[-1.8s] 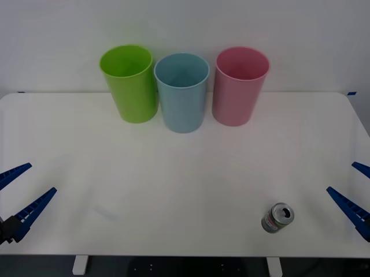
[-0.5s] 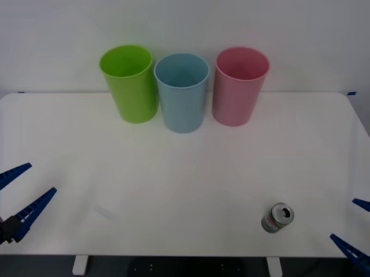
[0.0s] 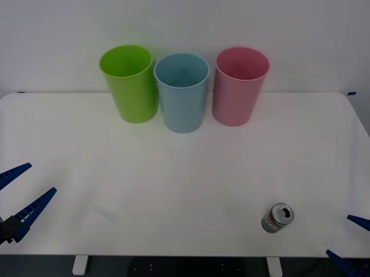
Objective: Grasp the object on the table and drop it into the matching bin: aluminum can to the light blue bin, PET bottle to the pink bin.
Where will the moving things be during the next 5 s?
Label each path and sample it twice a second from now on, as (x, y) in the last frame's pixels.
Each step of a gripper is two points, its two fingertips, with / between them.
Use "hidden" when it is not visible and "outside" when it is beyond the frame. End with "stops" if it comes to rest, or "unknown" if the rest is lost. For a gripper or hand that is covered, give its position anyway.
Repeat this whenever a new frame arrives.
black Pepsi aluminum can: (277, 218) (277, 218) (277, 218) (277, 218) (277, 218) (277, 218) (278, 218) (280, 214) (287, 208) (298, 194) (296, 168)
robot's right gripper: (331, 251)/(350, 218) (314, 254)/(333, 223) (296, 250)/(317, 221) (277, 241)/(299, 215) (264, 234)/(288, 209) (255, 226)/(279, 203) (257, 222)/(276, 203) (266, 210)/(268, 209) (275, 202)/(276, 200) (287, 189)/(289, 187) (282, 161)/(283, 160)

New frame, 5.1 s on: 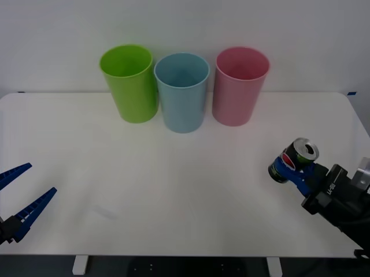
black Pepsi aluminum can: (293, 160) (279, 125) (262, 87) (241, 70) (221, 53) (201, 37) (193, 37) (184, 37) hidden hidden hidden
robot's right gripper: (278, 153)/(280, 152) (264, 119)/(265, 118) (247, 81)/(248, 80) (226, 59)/(228, 58) (208, 41)/(210, 40) (189, 34)/(191, 34) (176, 34)/(178, 33) (173, 34)/(175, 33) (160, 38)/(186, 30) (163, 42)/(192, 32) (182, 60)/(209, 44)

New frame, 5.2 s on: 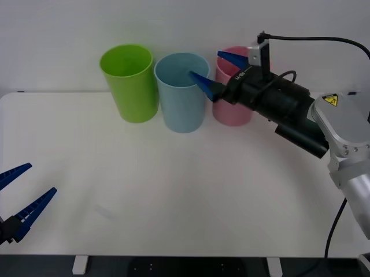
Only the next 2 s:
robot's right gripper: (192, 72)/(218, 55) (217, 105)/(240, 82) (247, 136)/(268, 107) (276, 166)/(294, 134) (289, 182)/(306, 150)

